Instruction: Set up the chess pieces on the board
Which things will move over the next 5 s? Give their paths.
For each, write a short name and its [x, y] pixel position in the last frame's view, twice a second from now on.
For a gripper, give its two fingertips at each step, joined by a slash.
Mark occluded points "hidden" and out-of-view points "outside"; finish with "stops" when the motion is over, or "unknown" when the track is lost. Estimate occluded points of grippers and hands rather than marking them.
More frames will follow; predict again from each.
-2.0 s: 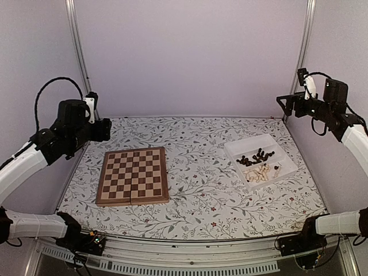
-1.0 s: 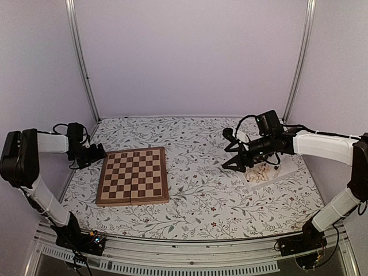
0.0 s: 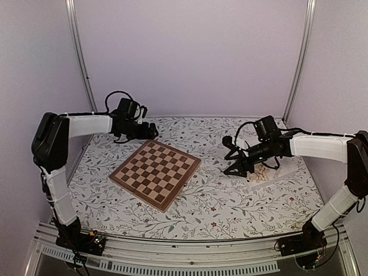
wooden chessboard: [155, 174] [155, 174] [155, 174] [157, 175] [163, 177] [164, 179] [165, 179] [173, 179] [184, 180] stops
robot's left gripper: [140, 135]/[156, 134] [112, 159]/[131, 152] [110, 168]/[127, 158] [125, 160]/[141, 153] [148, 150]/[162, 146] [118, 156]/[135, 148] [119, 173]/[135, 164] [131, 165]/[146, 157] [151, 157]/[166, 150] [149, 130]/[165, 127] [157, 134]/[171, 141]
robot's right gripper: [225, 173]/[226, 159] [214, 161]/[215, 145] [201, 166]/[201, 152] [197, 175]/[196, 162] [212, 189]/[211, 177] [213, 186]/[214, 173] [209, 190]/[209, 178] [215, 197]/[215, 184] [225, 207]/[223, 194] [238, 173]/[239, 160] [265, 156]/[270, 150]

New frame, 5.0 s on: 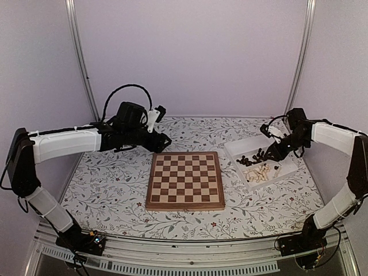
tall white chess piece: [267, 169] [267, 169] [267, 168] [268, 167] [250, 154] [224, 146] [218, 137] [218, 136] [218, 134] [218, 132] [201, 160]
white pawn: [264, 173] [264, 173] [264, 173] [265, 172] [248, 159] [220, 151] [213, 143] [211, 143] [204, 138] [195, 130] [150, 118]
robot's left gripper: [157, 134]/[171, 142] [157, 133]/[171, 141] [157, 133]/[171, 141] [158, 133]/[171, 142] [151, 129]/[165, 136] [160, 133]/[171, 140] [193, 138]/[198, 148] [208, 138]/[211, 147] [212, 141]/[214, 146] [204, 141]/[205, 143] [146, 119]/[147, 119]
robot's right gripper: [265, 157]/[270, 151] [265, 163]/[271, 158] [266, 166]/[268, 164] [269, 163]/[270, 162] [253, 147]/[254, 145] [229, 135]/[229, 133] [225, 130]/[225, 128] [225, 129]/[225, 128] [225, 129]/[224, 128] [225, 128]/[225, 126] [204, 155]/[204, 152]

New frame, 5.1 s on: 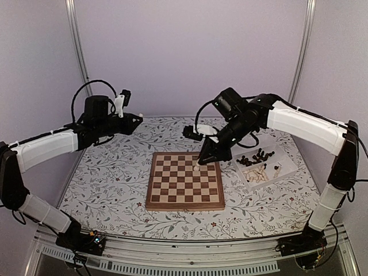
tall white chess piece: [197, 166] [188, 196] stops
white pawn: [141, 116] [129, 118] [129, 117] [131, 118] [145, 129] [163, 143] hidden hidden [185, 148] [186, 144] [188, 144]
robot's left gripper: [140, 120]/[142, 120] [128, 122]/[129, 122] [128, 121]/[130, 121] [129, 121]/[130, 121] [145, 131]/[146, 132] [169, 154]/[169, 154] [179, 159]/[179, 159] [179, 160]/[180, 161] [166, 142]/[169, 151] [177, 141]/[180, 148] [185, 140]/[187, 145]
robot's right gripper: [200, 162]/[200, 160] [188, 195]/[188, 192] [187, 194]/[186, 192] [188, 197]/[188, 190] [199, 170]/[198, 159] [193, 158]/[190, 144] [181, 165]/[178, 151] [180, 161]/[179, 156] [187, 152]/[187, 148] stops

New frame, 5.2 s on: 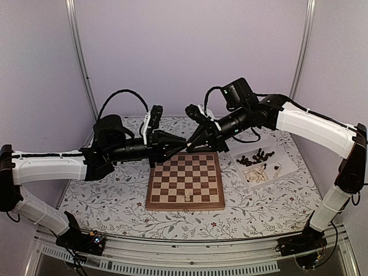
white pawn: [188, 144] [174, 153] [161, 161] [156, 185] [157, 188] stops
white pawn: [251, 179] [251, 179] [251, 179] [251, 179] [251, 179] [251, 179] [251, 179] [251, 179] [251, 179] [251, 179] [252, 169]
robot's left gripper: [186, 141]/[187, 144] [187, 142]/[187, 144] [158, 159]/[160, 160] [155, 182]/[157, 183] [158, 187]/[159, 188] [156, 187]/[158, 189] [154, 185]/[161, 190] [159, 151]/[167, 157] [169, 149]/[177, 155] stops
robot's right gripper: [187, 151]/[187, 147] [189, 154]/[187, 142] [235, 160]/[237, 149] [239, 162]/[242, 151] [238, 161]/[241, 150] [238, 163]/[241, 152] [239, 161]/[242, 150] [262, 156]/[266, 150] [253, 173]/[256, 167] [251, 179]/[253, 174] [253, 177]/[253, 176]

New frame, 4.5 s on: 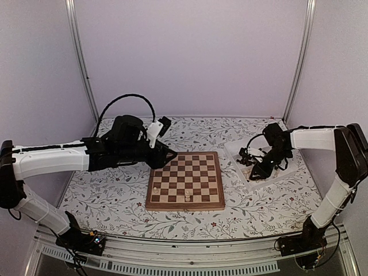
white pawn: [251, 179] [252, 169] [240, 168] [224, 178] [216, 187] [212, 191] stops
robot's left gripper: [168, 149]/[177, 155] [166, 149]/[175, 156] [157, 138]/[166, 146] [149, 138]/[157, 144] stops
robot's right gripper: [251, 178]/[253, 174] [252, 178]/[253, 177] [244, 163]/[244, 161] [217, 190]/[217, 188] [212, 189]/[212, 187] [213, 190]/[213, 186] [220, 175]/[221, 170] [273, 165]/[275, 162] [275, 169]/[277, 167] [275, 171]/[277, 169] [276, 174]/[278, 173]

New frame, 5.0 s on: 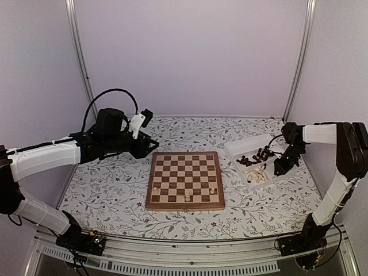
white pawn: [275, 175] [272, 158] [233, 168] [220, 178] [208, 188] [204, 191] stops
robot's right gripper: [277, 174]/[278, 173] [273, 155]/[274, 154] [233, 166]/[233, 164] [211, 184]/[211, 182] [205, 190]/[205, 188] [204, 191]/[204, 188] [203, 185]/[204, 179] [266, 157]/[269, 154] [280, 164]/[284, 161] [279, 166]/[281, 165] [282, 164]/[283, 163]

